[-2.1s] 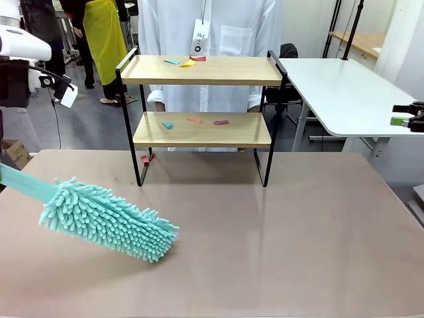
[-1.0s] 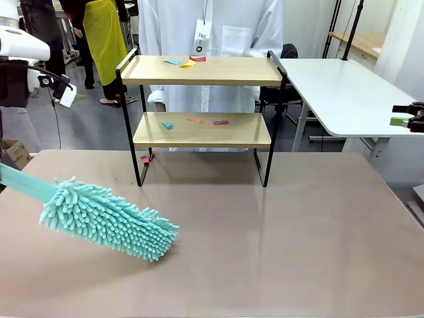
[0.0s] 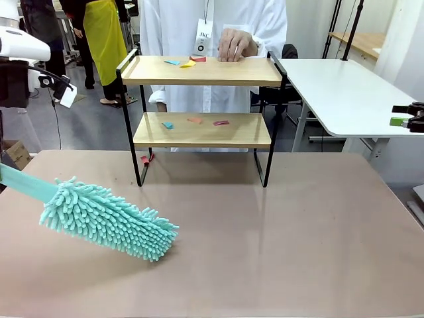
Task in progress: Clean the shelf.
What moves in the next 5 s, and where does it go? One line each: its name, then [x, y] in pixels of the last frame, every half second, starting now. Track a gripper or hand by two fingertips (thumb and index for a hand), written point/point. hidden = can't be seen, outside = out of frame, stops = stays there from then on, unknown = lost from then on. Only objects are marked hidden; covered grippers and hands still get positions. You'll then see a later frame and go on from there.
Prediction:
teal microfiber duster: [89, 212] [89, 212] [89, 212] [100, 194] [112, 176] [164, 99] [229, 18] [251, 1] [247, 9] [249, 22] [250, 35]
hand on the right: [219, 50]/[220, 60] [220, 50]/[220, 60] [220, 50]/[220, 60] [220, 50]/[220, 60] [220, 50]/[220, 60] outside outside [245, 141]/[242, 150] [239, 142]/[236, 151] stops
robot's left gripper: outside outside outside outside outside [25, 107]/[30, 107] [141, 12]/[139, 16] outside [242, 24]/[235, 25] [246, 34]/[240, 35] [257, 60]/[250, 61]

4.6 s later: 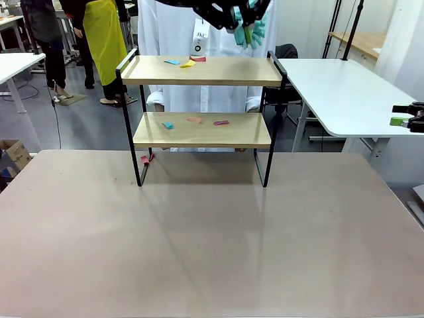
teal microfiber duster: [248, 24] [251, 38] [253, 52] [252, 61] [235, 60] [202, 57] [168, 56] [130, 47] [111, 24] [117, 19] [132, 13]
blue paper scrap: [172, 62] [172, 62] [172, 62] [172, 62] [172, 62] [172, 62] hidden hidden [116, 149] [116, 156] [116, 156]
yellow paper scrap: [188, 64] [188, 64] [188, 64] [188, 64] [188, 64] [177, 64] [150, 66] [128, 67] hidden hidden hidden
red paper scrap: [197, 58] [197, 58] [197, 58] [197, 58] [196, 58] [193, 58] hidden hidden [125, 147] [125, 156] [125, 156]
robot's left gripper: [248, 39]/[242, 40] [259, 63]/[253, 65] [261, 76]/[255, 77] [263, 80]/[257, 81] [247, 80]/[241, 81] [212, 75]/[207, 76] [183, 75]/[177, 75] [132, 65]/[126, 65] [113, 33]/[106, 32] [113, 37]/[106, 36] [125, 34]/[118, 33]

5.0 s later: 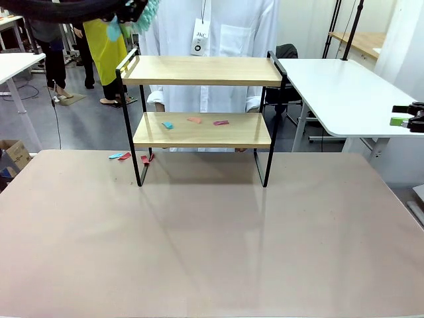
teal microfiber duster: [132, 13] [147, 17] [139, 50] [118, 101] [93, 154] [89, 176] [91, 179] stops
hand on the left: [168, 140]/[166, 149] [168, 140]/[166, 149] [168, 140]/[166, 149] [168, 140]/[166, 149] [168, 140]/[166, 149] [168, 140]/[166, 149] [168, 140]/[166, 149] [168, 140]/[166, 149] [198, 113]/[194, 122] [217, 107]/[214, 115] [233, 108]/[229, 117]
hand on the right: [239, 142]/[237, 151] [239, 142]/[236, 151] [239, 142]/[236, 151] [239, 142]/[236, 151] [239, 142]/[236, 151] [239, 142]/[236, 151] [239, 142]/[236, 151] [239, 142]/[236, 151] [240, 142]/[237, 151] [244, 142]/[242, 151] [249, 142]/[247, 151]
robot's left gripper: [125, 34]/[118, 33] [107, 43]/[101, 43] [99, 59]/[98, 58] [30, 93]/[32, 92] outside [11, 145]/[13, 143] stops

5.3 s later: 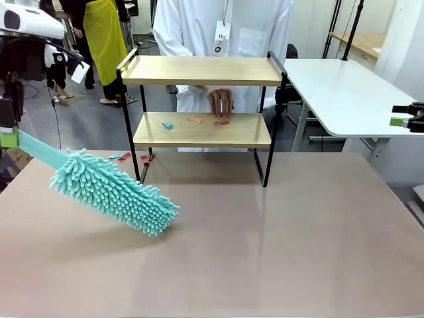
teal microfiber duster: [91, 180] [91, 180] [114, 168] [153, 154] [190, 128] [214, 120] [222, 121] [242, 122] [246, 126] [250, 133] [247, 138]
hand on the left: [233, 109]/[229, 117] [233, 109]/[229, 117] [232, 109]/[229, 117] [229, 107]/[228, 114] [221, 98]/[223, 103] outside outside outside outside outside outside
hand on the right: [254, 140]/[251, 150] [255, 140]/[252, 150] [249, 142]/[246, 151] [246, 142]/[243, 151] [241, 142]/[239, 151] [240, 142]/[237, 151] [240, 142]/[237, 151] [240, 142]/[237, 151] outside outside outside
robot's left gripper: [11, 146]/[13, 144] [11, 146]/[13, 144] [38, 150]/[40, 148] [76, 157]/[77, 156] [141, 145]/[138, 146] [191, 146]/[187, 148] [207, 141]/[202, 143] [237, 151]/[232, 153] [249, 154]/[244, 155] [257, 165]/[251, 166] [260, 169]/[254, 170]

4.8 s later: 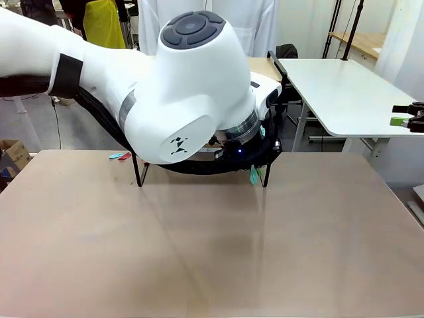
teal microfiber duster: [253, 138] [238, 138] [223, 138] [187, 138] [138, 131] [139, 127] [141, 126] [159, 129] [182, 136] [174, 151] [146, 169]
robot's left gripper: [260, 171]/[254, 172] [252, 174]/[247, 175] [225, 174]/[220, 174] [186, 174]/[180, 174] [123, 165]/[118, 165] [122, 157]/[116, 156] [128, 159]/[122, 157] [129, 155]/[124, 153] [143, 164]/[140, 162] [115, 170]/[113, 168] [63, 167]/[63, 163]

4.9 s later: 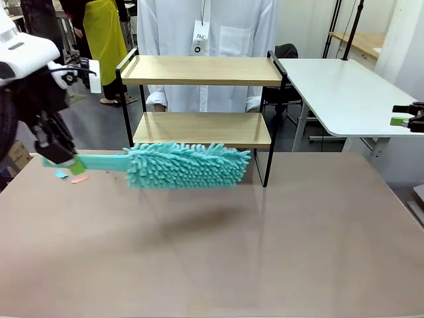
teal microfiber duster: [154, 165] [117, 183] [95, 194] [95, 193] [99, 190] [120, 183] [159, 177] [192, 169] [203, 165] [200, 165] [199, 165]
robot's left gripper: [76, 170]/[76, 167] [16, 164]/[18, 160] [7, 169]/[9, 165] [6, 170]/[9, 165] [7, 170]/[9, 165] [35, 167]/[37, 163] [79, 181]/[81, 177] [116, 183]/[117, 179] [123, 183]/[124, 179] stops
robot's right gripper: [393, 110]/[392, 121] [393, 110]/[392, 121] [393, 110]/[392, 121] [393, 110]/[392, 121] [393, 110]/[392, 121] [391, 88]/[392, 99] [364, 71]/[375, 76] [345, 69]/[360, 73] [342, 73]/[358, 76] [335, 91]/[351, 100] [317, 126]/[330, 140]

